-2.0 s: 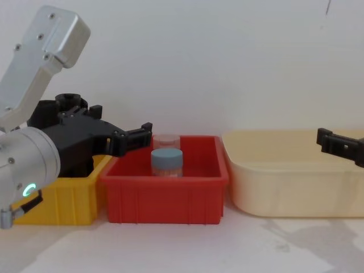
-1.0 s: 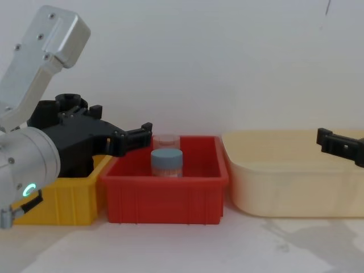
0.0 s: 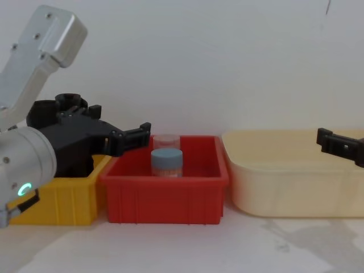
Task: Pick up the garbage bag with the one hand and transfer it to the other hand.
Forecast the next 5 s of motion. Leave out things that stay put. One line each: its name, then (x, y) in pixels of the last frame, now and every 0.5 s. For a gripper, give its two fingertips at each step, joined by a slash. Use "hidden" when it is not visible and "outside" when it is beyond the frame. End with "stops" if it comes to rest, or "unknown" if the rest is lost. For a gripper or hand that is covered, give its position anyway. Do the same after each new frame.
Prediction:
black garbage bag roll: (49, 154) (49, 154) (49, 154) (49, 154) (49, 154) (49, 154) (60, 132) (71, 110) (81, 89) (127, 42) (169, 43)
robot's left gripper: (103, 109)/(150, 129) (76, 112)/(123, 130) (47, 114)/(95, 130) (27, 117)/(73, 135) (30, 121)/(72, 138) (33, 121)/(74, 138) (42, 122)/(68, 134) (51, 118)/(70, 127) (79, 59)/(95, 66) outside/(134, 1) (173, 5)/(186, 7)

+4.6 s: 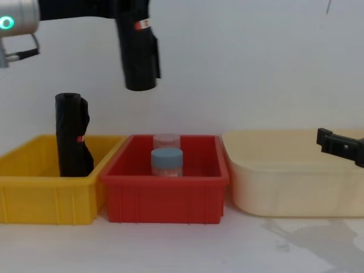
black garbage bag roll: (136, 32) (178, 45) (219, 58) (241, 71) (251, 77) (258, 79) (256, 80) (256, 81) (258, 80) (282, 80) (287, 106)
robot's left gripper: outside (180, 8)/(193, 10) (220, 25)/(232, 26) (240, 38)/(252, 39) (251, 45)/(262, 46) (259, 46)/(270, 47) (261, 47)/(271, 48) (262, 47)/(272, 48) (259, 47)/(279, 49) (230, 43)/(258, 45) (188, 39)/(218, 41)
robot's right gripper: (319, 132)/outside (313, 129)/(363, 120) (278, 113)/(325, 103) (253, 106)/(297, 95) (234, 104)/(277, 94) (223, 104)/(266, 94) (225, 102)/(258, 95) (229, 101)/(252, 96) (232, 99)/(255, 95) (256, 95)/(278, 95) (269, 101)/(296, 102)

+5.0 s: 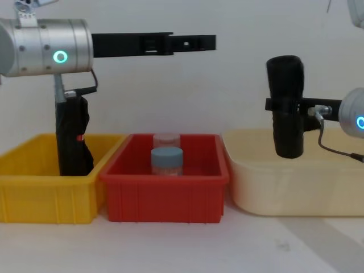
black garbage bag roll: (287, 106) (296, 120) (305, 134) (313, 147) stops
blue-lidded toothpick jar: (167, 176) (167, 176) (167, 176) (167, 176) (167, 176) (167, 176) (167, 176) (167, 176) (167, 176) (171, 166) (176, 152)
robot's left gripper: (188, 39)/(218, 41) (149, 44)/(182, 45) (126, 47)/(161, 49) (119, 48)/(155, 51) stops
robot's right gripper: (269, 101)/(296, 102) (268, 86)/(311, 84) (276, 45)/(322, 41) (255, 54)/(299, 49) (208, 102)/(250, 94) (166, 131)/(208, 119) (151, 141)/(193, 130) (149, 151)/(189, 140) (148, 156)/(186, 145) (142, 158)/(175, 150) (150, 146)/(175, 142)

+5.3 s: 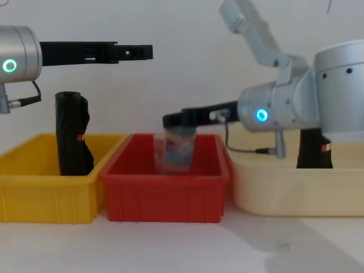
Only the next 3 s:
blue-lidded toothpick jar: (179, 144) (206, 153) (234, 162) (255, 169) stops
robot's right gripper: (162, 124)/(187, 122) (202, 84)/(226, 84) (233, 85)/(257, 84) (248, 84)/(287, 81) (245, 77)/(286, 73) (234, 72)/(278, 65) (231, 70)/(276, 63)

